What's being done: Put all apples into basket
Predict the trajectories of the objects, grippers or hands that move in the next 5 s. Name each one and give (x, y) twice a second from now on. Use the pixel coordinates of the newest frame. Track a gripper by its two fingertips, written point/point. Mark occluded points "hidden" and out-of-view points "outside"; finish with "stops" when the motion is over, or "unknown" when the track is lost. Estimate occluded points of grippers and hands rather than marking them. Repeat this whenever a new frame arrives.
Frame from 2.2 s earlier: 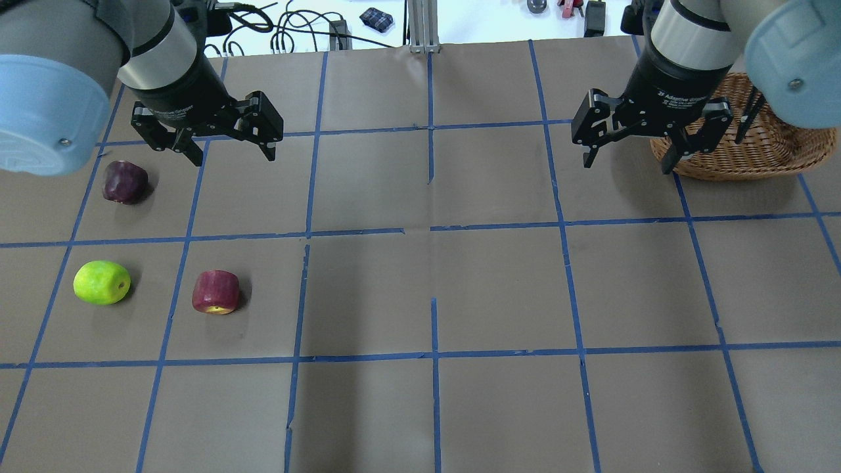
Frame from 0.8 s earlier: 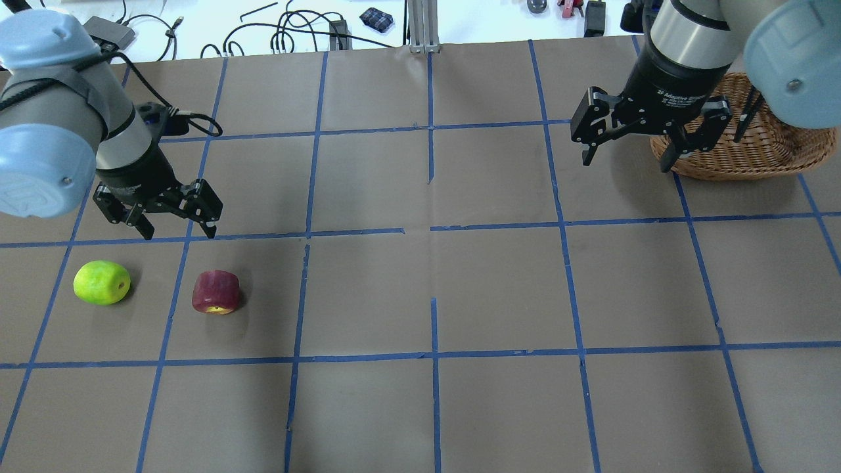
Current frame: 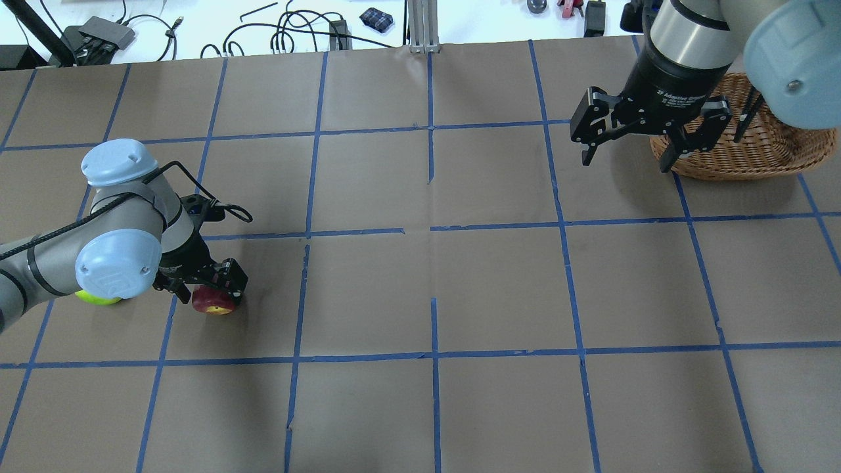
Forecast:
red apple: (217, 292) (216, 288) (261, 256) (370, 239) (412, 240) stops
robot's left gripper: (190, 298)/(237, 299) (199, 291)/(239, 292) (243, 262)/(281, 256) (351, 248)/(389, 235) (398, 250)/(433, 236) (391, 243)/(433, 224) (320, 211)/(365, 191) (185, 228)/(238, 227) (88, 260)/(137, 268) (81, 275)/(125, 287) (77, 274)/(119, 287)
robot's right gripper: (587, 161)/(659, 167) (587, 161)/(659, 167) (588, 160)/(659, 166) (593, 156)/(664, 162) (605, 153)/(674, 162) (602, 165)/(670, 174) (563, 168)/(627, 176) (464, 194)/(521, 195) (405, 222)/(457, 218) (394, 235)/(441, 230) (389, 251)/(433, 246)

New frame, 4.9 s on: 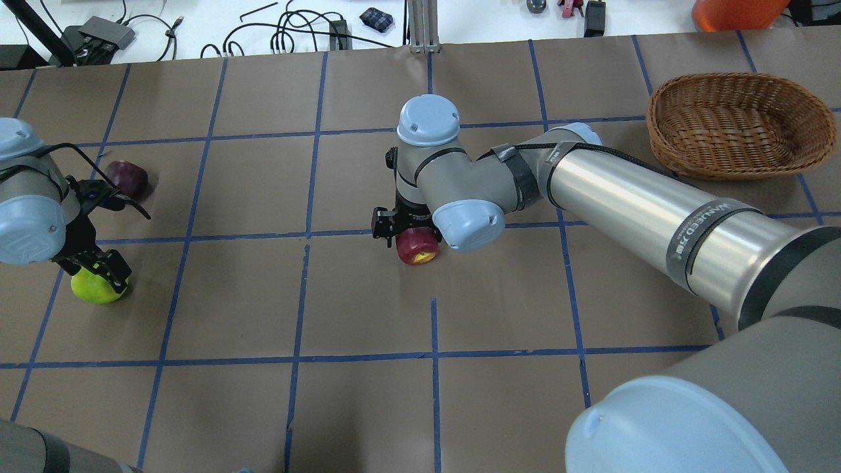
red apple: (417, 242) (415, 233) (509, 152) (669, 103) (763, 107) (774, 115) (785, 123) (790, 127) (788, 127) (787, 126) hidden
green apple: (99, 281) (89, 278) (90, 279) (84, 280) (86, 277) (108, 261) (130, 245) (199, 236) (321, 236) (409, 237) (409, 240)
robot's left gripper: (78, 275)/(120, 288) (68, 269)/(111, 283) (70, 274)/(111, 288) (64, 281)/(105, 294) (60, 275)/(101, 287) (63, 267)/(100, 279) (80, 244)/(116, 255) (178, 223)/(216, 222) (332, 220)/(372, 213) (396, 245)/(433, 239) (355, 215)/(401, 202)
robot's right gripper: (390, 248)/(435, 244) (395, 244)/(433, 239) (483, 155)/(526, 157) (653, 100)/(699, 102) (747, 116)/(792, 112) (767, 126)/(811, 119) (768, 130)/(816, 122) (774, 125)/(829, 116) (799, 115)/outside (736, 114)/(799, 114) (616, 122)/(676, 121)

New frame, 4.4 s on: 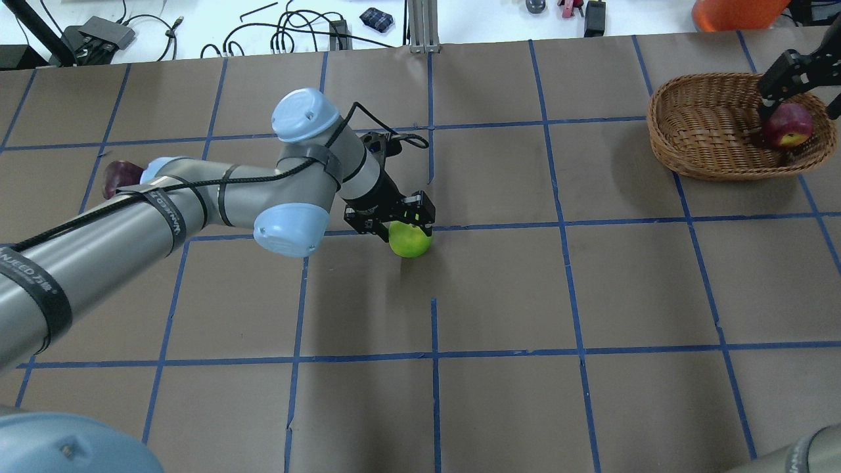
green apple: (409, 236) (409, 239) (410, 241) (410, 243) (410, 243) (410, 243) (412, 238) (418, 220) (425, 203) (521, 171) (636, 136)
dark purple apple: (126, 181) (126, 181) (126, 181) (126, 181) (126, 181) (126, 181) (134, 181) (161, 181) (189, 180) (266, 199) (354, 221)
robot's left gripper: (390, 236)/(427, 230) (378, 231)/(421, 219) (239, 173)/(292, 171) (114, 133)/(163, 146) (85, 152)/(126, 162) (94, 172)/(132, 180) (104, 180)/(140, 188) (107, 178)/(139, 185) (163, 181)/(197, 181) (268, 194)/(306, 185) (384, 216)/(420, 202)
robot's right gripper: (764, 115)/(826, 114) (652, 118)/(713, 117) (546, 138)/(602, 143) (451, 188)/(502, 200) (409, 227)/(457, 238) (395, 230)/(441, 242) (391, 236)/(436, 248) (390, 235)/(432, 247) (397, 202)/(436, 215) (511, 139)/(552, 155) (651, 103)/(696, 110)

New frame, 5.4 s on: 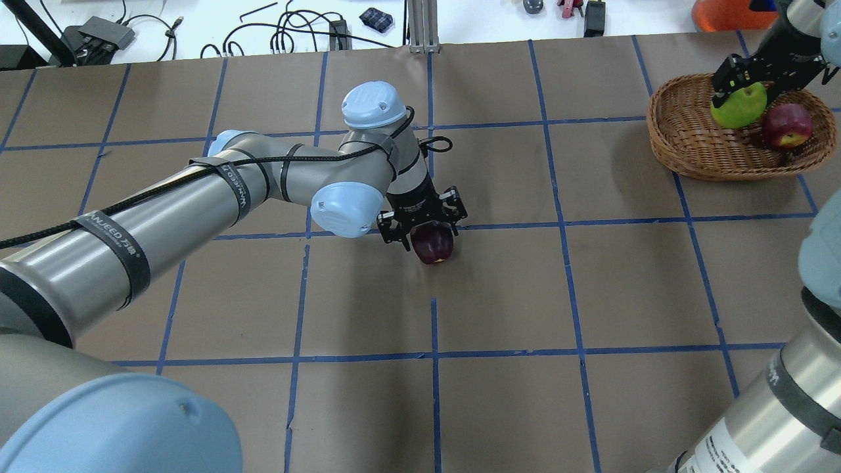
green apple: (738, 105) (743, 121) (740, 126) (737, 126) (737, 126) hidden hidden (737, 126) stops
dark purple apple: (432, 240) (433, 241) (434, 242) (434, 242) (434, 242) (434, 242) (434, 242) (434, 242) (435, 241) (446, 216) (550, 120)
robot's left gripper: (411, 246)/(452, 233) (379, 230)/(429, 214) (304, 200)/(366, 190) (234, 176)/(301, 171) (205, 166)/(274, 163) (198, 164)/(268, 162) stops
robot's right gripper: (719, 102)/(762, 101) (731, 121)/(772, 120) (731, 123)/(779, 124) (656, 96)/(707, 97) (478, 144)/(529, 138) (430, 199)/(477, 189) (417, 225)/(463, 217) (415, 236)/(460, 228) (414, 239)/(456, 232) (420, 215)/(458, 209) (529, 109)/(571, 111)

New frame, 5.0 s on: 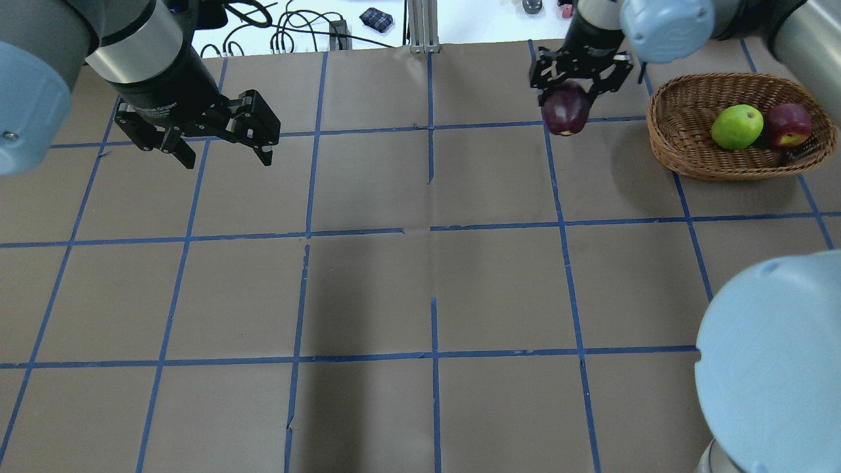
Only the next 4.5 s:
dark purple apple: (565, 109) (649, 97) (715, 113) (706, 117) (698, 113) (694, 105) (694, 105) (694, 105) (694, 105) hidden
robot's right gripper: (541, 105)/(583, 107) (665, 95)/(709, 93) (693, 112)/(735, 109) (689, 116)/(730, 114) (692, 98)/(744, 94) (639, 88)/(697, 86) (571, 144)/(634, 146) (574, 177)/(641, 180) (577, 159)/(646, 162) (580, 161)/(648, 164)

